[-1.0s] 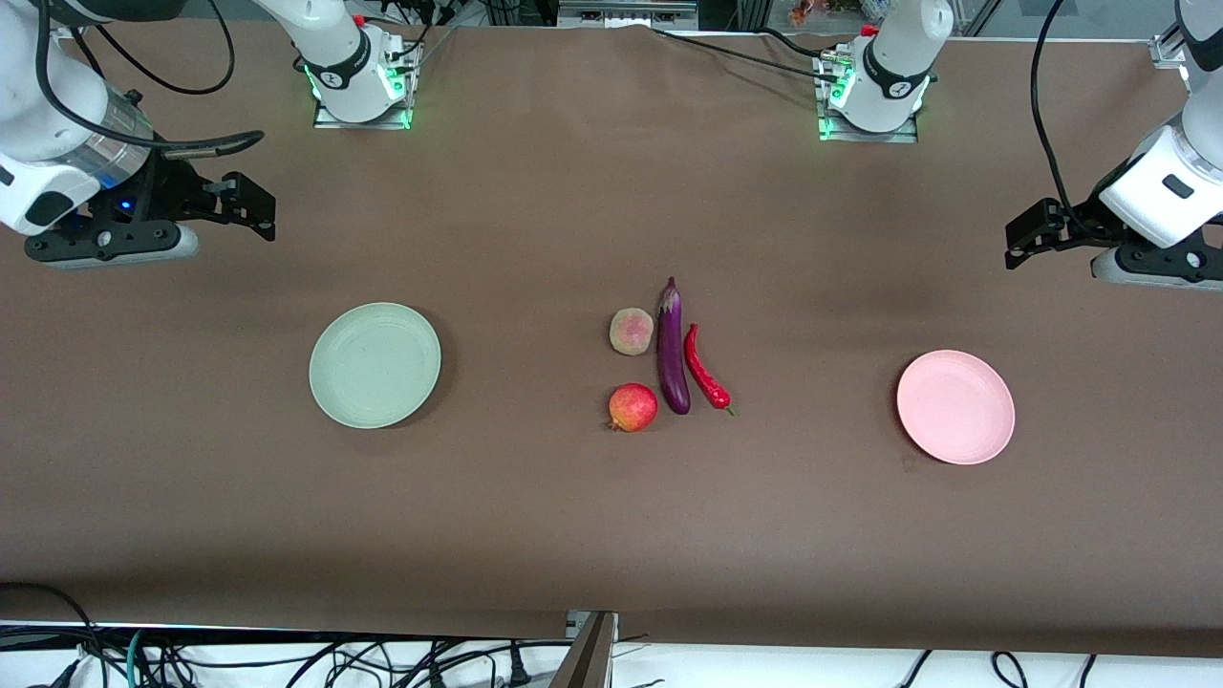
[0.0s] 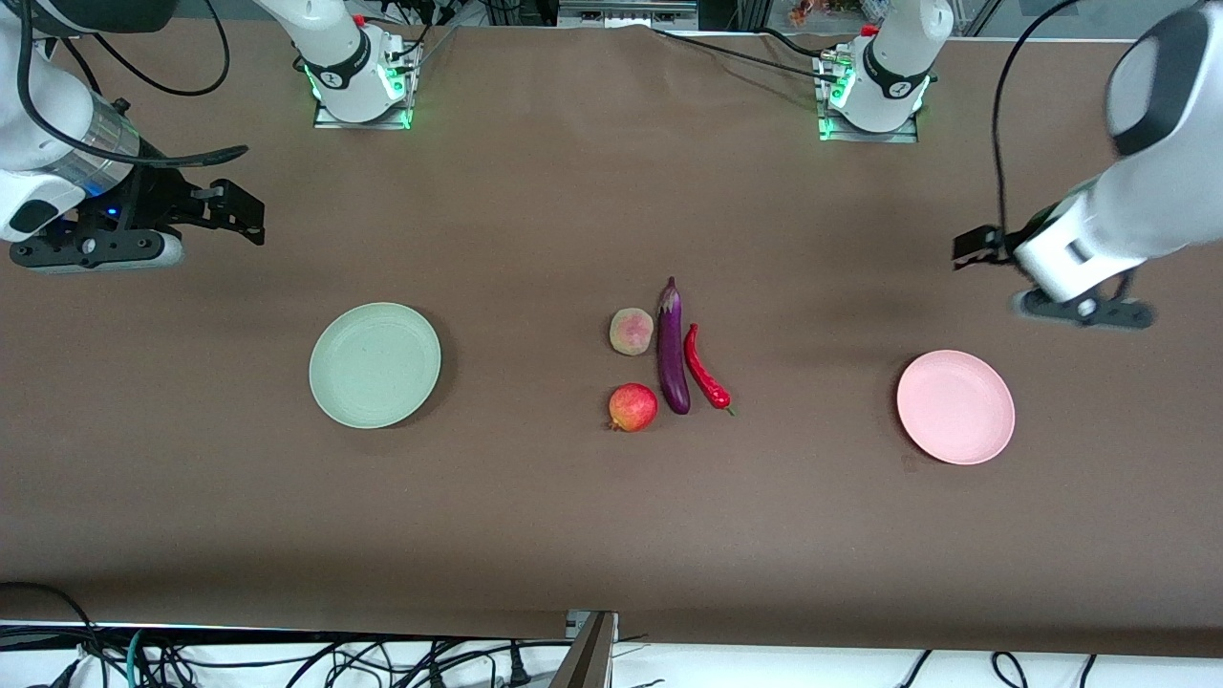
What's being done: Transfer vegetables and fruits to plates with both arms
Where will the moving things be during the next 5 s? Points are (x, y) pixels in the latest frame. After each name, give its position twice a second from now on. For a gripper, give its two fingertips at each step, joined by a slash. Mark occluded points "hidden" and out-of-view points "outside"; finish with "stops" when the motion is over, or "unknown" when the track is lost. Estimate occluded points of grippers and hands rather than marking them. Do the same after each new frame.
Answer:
pale pink peach: (631, 331) (631, 331) (631, 331) (631, 331) (631, 331) (631, 331) hidden (491, 364) (367, 360) (348, 354) (348, 354)
red chili pepper: (703, 371) (703, 371) (703, 371) (703, 371) (760, 372) (845, 374) (945, 383) (963, 394) hidden (959, 403) (959, 403)
robot's left gripper: (956, 265)/(1025, 274) (818, 335)/(875, 336) (728, 393)/(775, 376) (694, 396)/(730, 377) (720, 401)/(732, 394) (828, 402)/(844, 398) (937, 399)/(953, 400) (941, 411)/(960, 415) (875, 393)/(926, 405) (729, 371)/(778, 380) (640, 345)/(685, 354)
robot's right gripper: (182, 243)/(257, 239) (199, 261)/(274, 256) (327, 319)/(389, 310) (526, 327)/(582, 331) (592, 330)/(642, 339) (609, 329)/(656, 337) (596, 344)/(633, 351) (468, 366)/(512, 365) (328, 365)/(369, 356) (325, 363)/(375, 353) (401, 362)/(454, 364)

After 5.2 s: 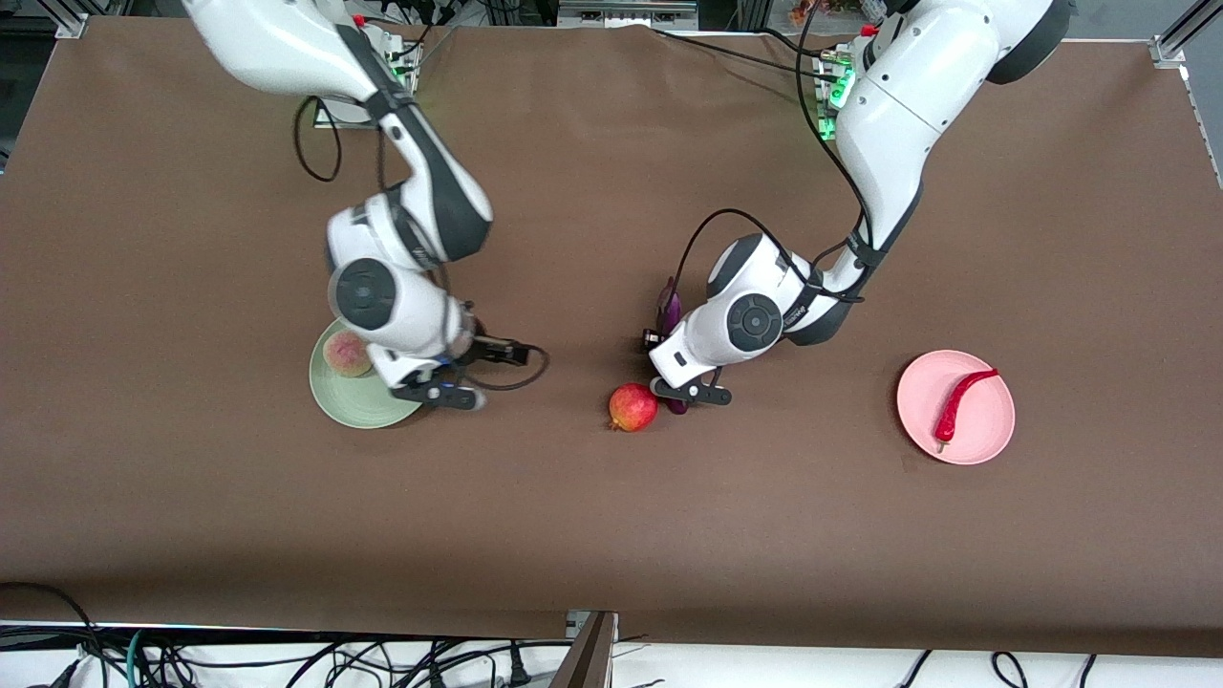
red pomegranate: (633, 407) (633, 407) (633, 407) (633, 407) (599, 404) (511, 395) (422, 386) (399, 377) (413, 370) stops
purple eggplant: (673, 350) (799, 369) (924, 388) (939, 384) stops
robot's left gripper: (649, 347)/(679, 353) (738, 362)/(758, 365) (903, 390)/(923, 397) (944, 385)/(966, 396) (930, 389)/(980, 417) (967, 372)/(1036, 399) (991, 290)/(1075, 296) (992, 286)/(1067, 289) (990, 281)/(1067, 286) stops
robot's right gripper: (466, 353)/(517, 361) (487, 361)/(537, 373) (586, 369)/(632, 384) (608, 394)/(652, 408) (613, 408)/(655, 420) (587, 409)/(629, 420) (416, 399)/(463, 394) (365, 370)/(411, 363) (371, 355)/(423, 351) (291, 277)/(357, 274) (184, 215)/(257, 207)

